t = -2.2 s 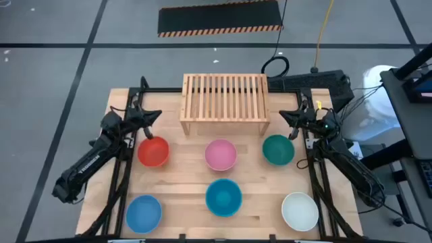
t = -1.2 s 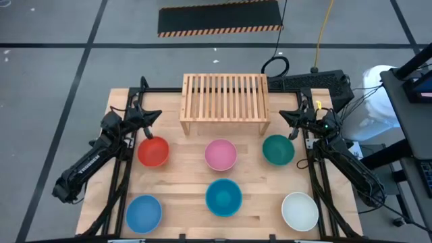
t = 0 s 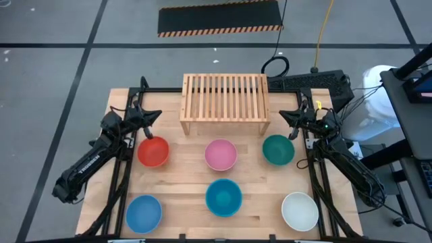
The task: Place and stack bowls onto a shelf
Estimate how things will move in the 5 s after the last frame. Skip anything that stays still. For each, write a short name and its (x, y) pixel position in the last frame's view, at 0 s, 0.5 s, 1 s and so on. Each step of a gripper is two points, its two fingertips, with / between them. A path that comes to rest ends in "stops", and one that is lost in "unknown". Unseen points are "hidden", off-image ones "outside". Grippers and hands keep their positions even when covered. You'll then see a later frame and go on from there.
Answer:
robot's left gripper: (162, 112)/(162, 112) (162, 111)/(162, 111) (165, 119)/(165, 119) (171, 135)/(171, 136) (171, 143)/(171, 143) (167, 141)/(167, 142) (170, 141)/(170, 141) (164, 134)/(164, 134) (158, 139)/(158, 139) (151, 140)/(152, 143) (153, 138)/(153, 141)

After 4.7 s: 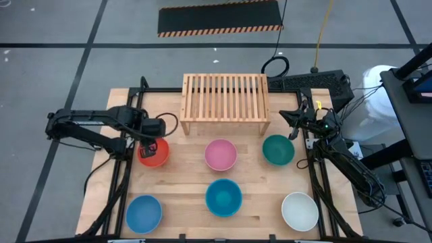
red bowl: (153, 152) (153, 152) (153, 152) (153, 152) (154, 152) (156, 153) (158, 154) (165, 139) (174, 119) (183, 99) (186, 91)
robot's left gripper: (152, 137)/(152, 141) (154, 138)/(155, 142) (154, 133)/(155, 136) (155, 137)/(156, 140) (157, 135)/(158, 138) (158, 138)/(158, 141) (157, 142)/(157, 142) (157, 133)/(157, 133) (159, 112)/(159, 112) (175, 88)/(175, 88) (178, 74)/(178, 74)

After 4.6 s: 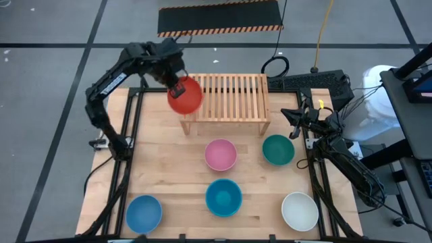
red bowl: (185, 95) (187, 90) (189, 85) (190, 83) (194, 82) (196, 82) stops
robot's left gripper: (177, 82)/(177, 82) (177, 73)/(177, 73) (181, 74)/(181, 74) (183, 73)/(183, 73) (186, 72)/(186, 72) (187, 70)/(188, 72) (185, 67)/(186, 69) (166, 54)/(168, 56) (157, 80)/(158, 83) (152, 102)/(153, 105) (143, 116)/(143, 118)
robot's right gripper: (281, 109)/(281, 109) (281, 109)/(281, 109) (281, 109)/(281, 109) (281, 109)/(281, 109) (281, 109)/(281, 109) (281, 109)/(281, 109) (281, 109)/(281, 109) (281, 109)/(281, 109) (287, 106)/(287, 106) (294, 102)/(294, 102) (300, 95)/(300, 94)

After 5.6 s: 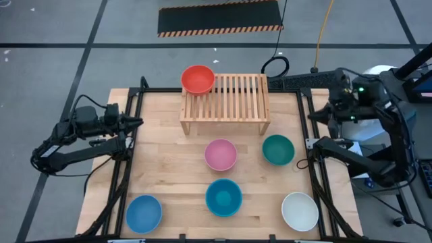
robot's right gripper: (306, 114)/(306, 113) (300, 121)/(300, 121) (292, 128)/(292, 128) (285, 133)/(285, 133) (283, 133)/(285, 131) (293, 140)/(295, 137) (288, 138)/(290, 135) (285, 138)/(286, 135) (285, 137)/(286, 134) (287, 139)/(287, 136) (292, 143)/(293, 139)

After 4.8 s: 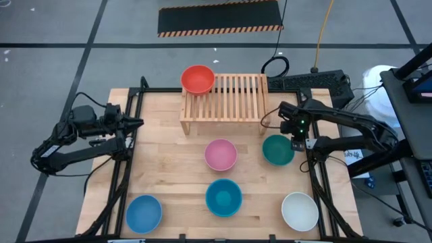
green bowl: (278, 150) (277, 150) (276, 150) (276, 150) (276, 150) (278, 151) (281, 148) (286, 132) (269, 110) (254, 87) (252, 83)
robot's right gripper: (294, 145)/(295, 141) (291, 144)/(292, 141) (291, 142)/(292, 138) (284, 139)/(286, 137) (286, 145)/(288, 142) (286, 144)/(286, 144) (284, 142)/(284, 142) (294, 121)/(294, 121) (277, 97)/(277, 97) (262, 75)/(262, 75) (261, 75)/(261, 75)

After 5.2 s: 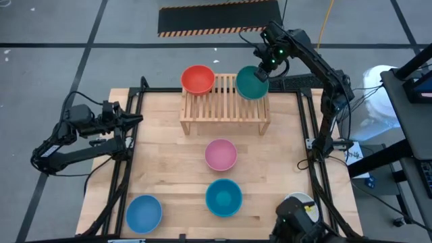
robot's right gripper: (259, 72)/(259, 72) (257, 70)/(257, 70) (256, 71)/(257, 69) (255, 68)/(256, 65) (268, 57)/(270, 52) (279, 83)/(280, 78) (264, 129)/(263, 124) (246, 149)/(245, 145) (240, 160)/(237, 156) (235, 162)/(233, 158) (232, 165)/(229, 163)

